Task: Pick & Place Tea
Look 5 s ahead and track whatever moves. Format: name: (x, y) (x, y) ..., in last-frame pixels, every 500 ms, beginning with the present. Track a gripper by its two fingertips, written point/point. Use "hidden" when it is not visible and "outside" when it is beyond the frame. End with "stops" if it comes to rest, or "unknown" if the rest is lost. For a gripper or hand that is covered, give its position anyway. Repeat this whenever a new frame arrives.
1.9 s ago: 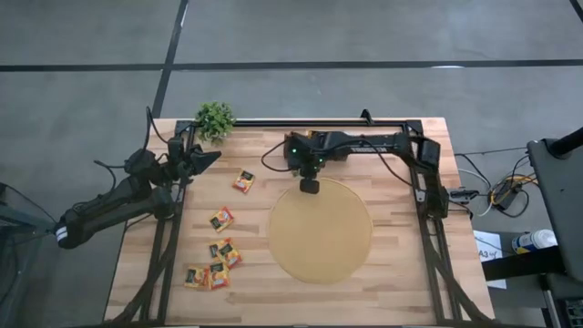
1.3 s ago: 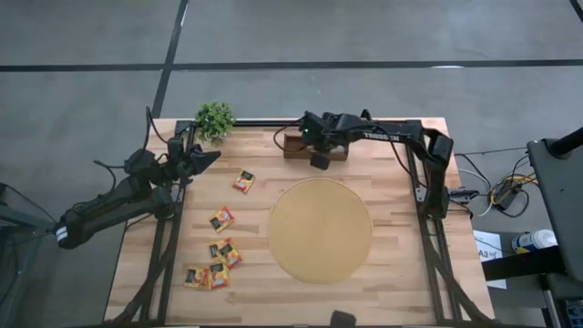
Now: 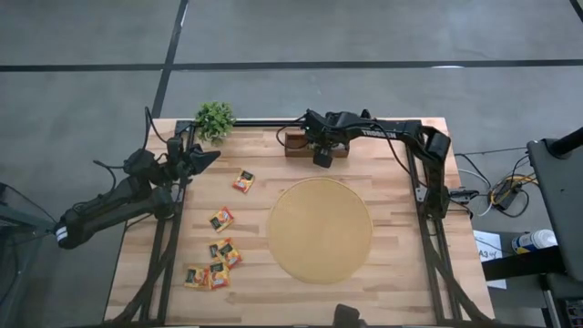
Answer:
green and yellow tea packet: hidden hidden hidden (321, 169) (321, 169) (321, 169) (321, 169) (321, 169) (318, 175) (320, 159) (321, 131)
robot's right gripper: (322, 148)/(325, 138) (321, 147)/(326, 132) (323, 146)/(330, 132) (317, 164)/(323, 158) (329, 162)/(339, 163) (325, 164)/(334, 168) (325, 164)/(332, 168) (327, 166)/(331, 168) (327, 169)/(327, 169) (323, 153)/(323, 153) (325, 126)/(325, 126)

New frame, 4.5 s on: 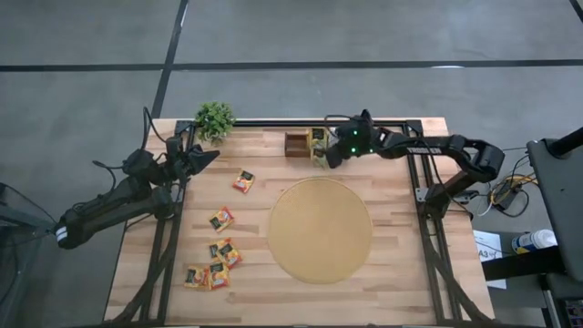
green and yellow tea packet: (320, 159) (321, 131) (318, 137) stops
robot's right gripper: (323, 153)/(323, 153) (325, 126)/(325, 126) (324, 127)/(324, 127) (321, 135)/(321, 135) (321, 129)/(321, 129) (319, 131)/(319, 131) (321, 136)/(321, 136) (320, 131)/(320, 131) (323, 134)/(324, 131) (325, 130)/(328, 120) (323, 142)/(325, 130)

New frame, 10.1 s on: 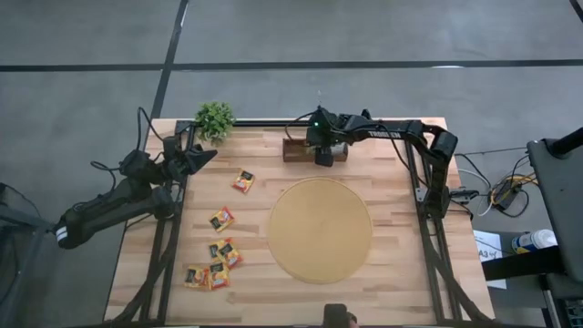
robot's right gripper: (315, 149)/(316, 138) (310, 154)/(312, 143) (310, 146)/(313, 135) (311, 143)/(315, 133) (325, 142)/(328, 135) (344, 154)/(345, 154) (359, 168)/(359, 168) (386, 162)/(386, 162) (397, 162)/(397, 162) (393, 163)/(393, 163) (377, 174)/(377, 174)

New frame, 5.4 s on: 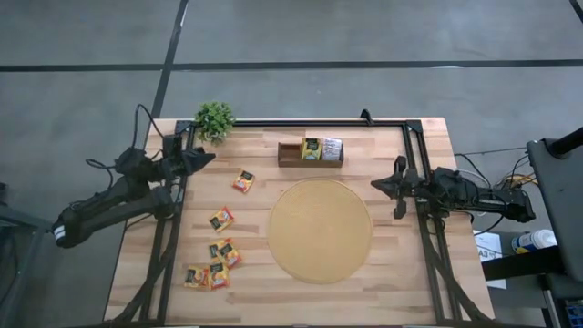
robot's left gripper: (218, 154)/(218, 154) (222, 152)/(222, 152) (227, 177)/(227, 177) (230, 213)/(230, 213) (231, 234)/(231, 236) (229, 235)/(231, 244) (230, 237)/(231, 246) (232, 239)/(233, 247) (233, 241)/(234, 248) (235, 242)/(236, 248) (234, 246)/(234, 249)

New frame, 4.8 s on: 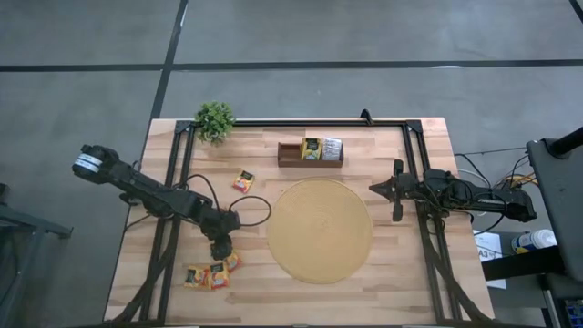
red and yellow tea packet: (232, 261) (234, 263) (241, 240) (251, 226) (256, 222) stops
robot's left gripper: (234, 246)/(234, 249) (235, 249)/(235, 249) (237, 234)/(237, 234) (253, 210)/(253, 210) (256, 201)/(256, 202) (252, 200)/(258, 208) (252, 198)/(260, 205) (253, 200)/(262, 205) (251, 204)/(260, 208) (253, 208)/(262, 212) (255, 215)/(262, 219)

